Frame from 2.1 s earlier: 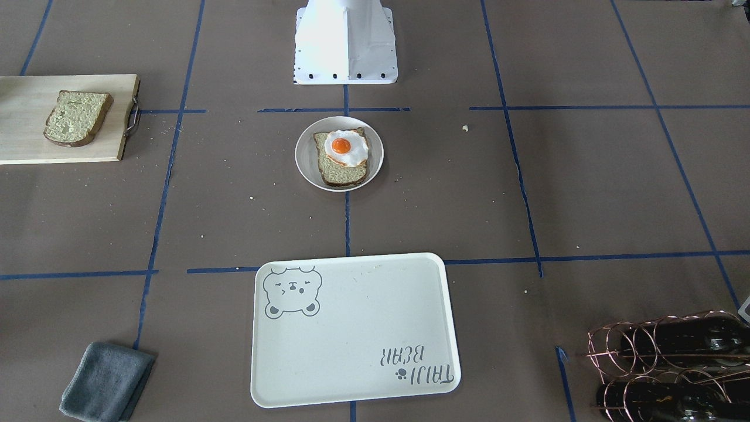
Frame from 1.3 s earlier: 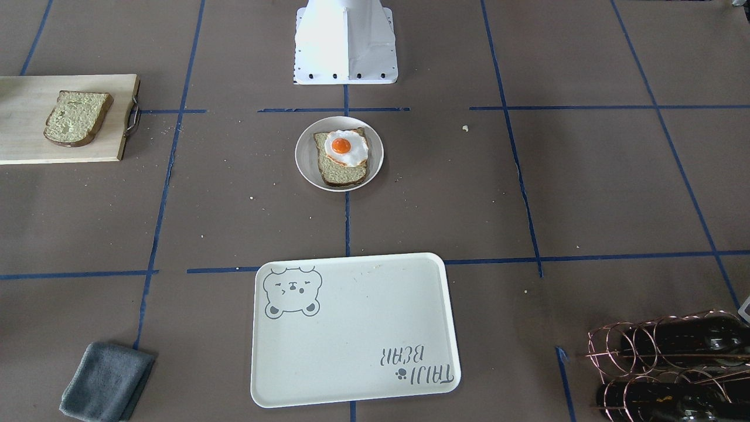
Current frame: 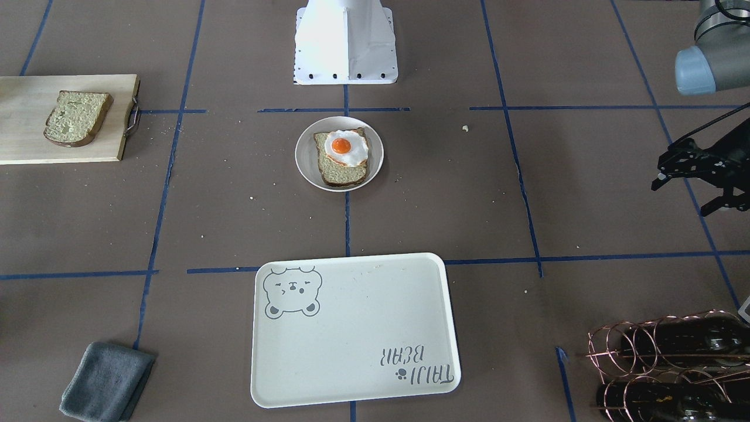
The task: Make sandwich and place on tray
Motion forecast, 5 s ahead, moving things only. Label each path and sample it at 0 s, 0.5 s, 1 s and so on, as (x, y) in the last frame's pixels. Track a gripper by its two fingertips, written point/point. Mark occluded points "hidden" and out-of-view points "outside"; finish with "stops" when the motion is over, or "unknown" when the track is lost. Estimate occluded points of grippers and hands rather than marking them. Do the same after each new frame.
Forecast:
plain bread slice: (77, 117) (77, 117) (77, 117) (77, 117) (77, 117) (77, 117) (77, 117) (77, 117) (77, 117) (84, 116) (97, 113)
robot's left gripper: (701, 212)/(655, 188) (651, 205)/(608, 183) (615, 199)/(575, 179) (608, 196)/(568, 176) stops
robot's right gripper: outside outside (27, 112)/outside (59, 112)/(22, 113) (67, 110)/(33, 111) (63, 110)/(39, 111) (65, 112)/(45, 113) (67, 113)/(49, 113) (62, 113)/(59, 113) (70, 108)/(67, 109) (77, 104)/(75, 104)

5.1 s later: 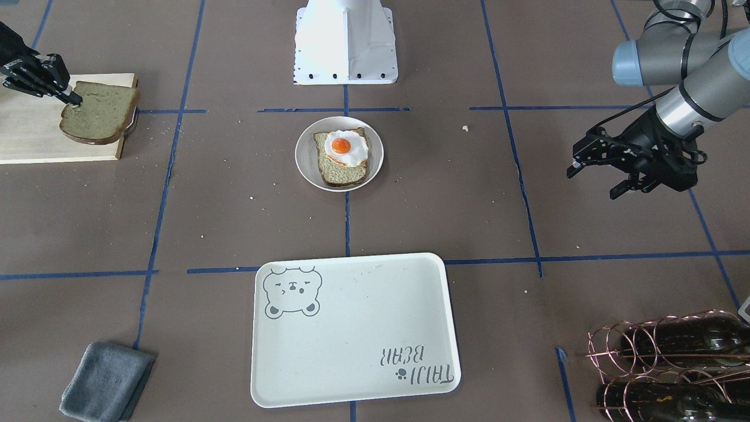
plain bread slice: (98, 113) (188, 131) (249, 141) (291, 144) (333, 148) (342, 149) stops
robot's left gripper: (608, 195)/(569, 175) (609, 197)/(569, 178) (609, 198)/(569, 179) (609, 199)/(569, 180) (604, 199)/(565, 181) (560, 200)/(521, 184) (481, 179)/(443, 169) (425, 158)/(394, 152) (398, 147)/(377, 144) (388, 146)/(372, 143) (380, 147)/(372, 145)
robot's right gripper: (80, 105)/(78, 105) (154, 128)/(151, 129) (282, 131)/(279, 132) (324, 136)/(321, 137) (323, 143)/(318, 144) (326, 147)/(298, 152) (280, 164)/(239, 167) (227, 173)/(181, 179) (195, 178)/(148, 185) (188, 180)/(141, 187) (186, 180)/(139, 187)

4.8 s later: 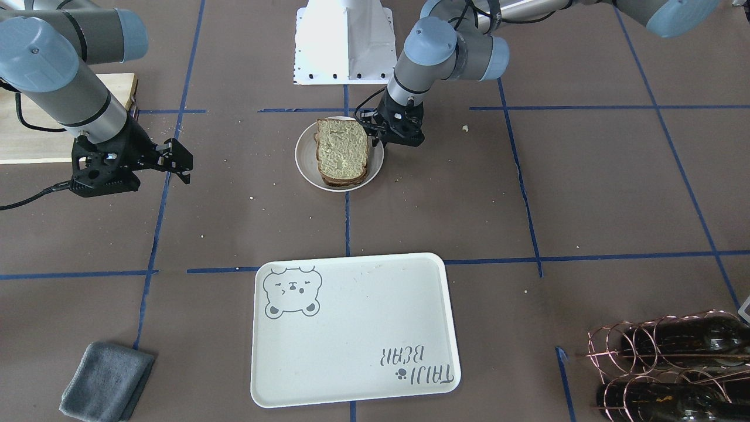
plain bread slice: (342, 150) (336, 145) (330, 141) (343, 156) (352, 194) (353, 276) (359, 335) (351, 337) stops
round white plate: (339, 154) (335, 150) (333, 148) (346, 160) (353, 193) (353, 267) (357, 326) (352, 326) stops
bread slice with fried egg: (341, 156) (337, 152) (334, 150) (347, 162) (354, 195) (353, 267) (357, 324) (351, 325) stops
robot's left gripper: (382, 146)/(373, 144) (377, 147)/(371, 146) (374, 146)/(372, 145) (391, 145)/(389, 145) (397, 170)/(395, 170) (390, 237)/(389, 238) (388, 284)/(387, 285) (380, 283)/(379, 285) (411, 272)/(386, 293) (474, 244)/(436, 256) (567, 219)/(521, 222)
robot's right gripper: (187, 180)/(140, 187) (184, 178)/(137, 185) (171, 179)/(123, 185) (120, 174)/(72, 183) (33, 178)/outside outside outside outside outside outside outside

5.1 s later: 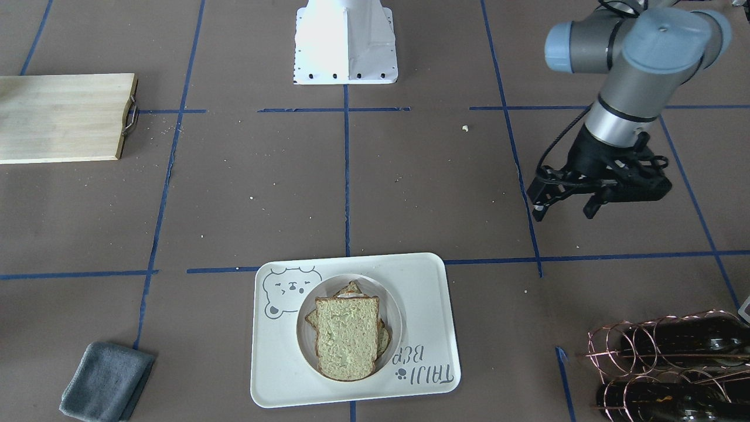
robot's left gripper: (587, 216)/(540, 218) outside/(693, 201) outside outside outside outside outside outside outside outside outside

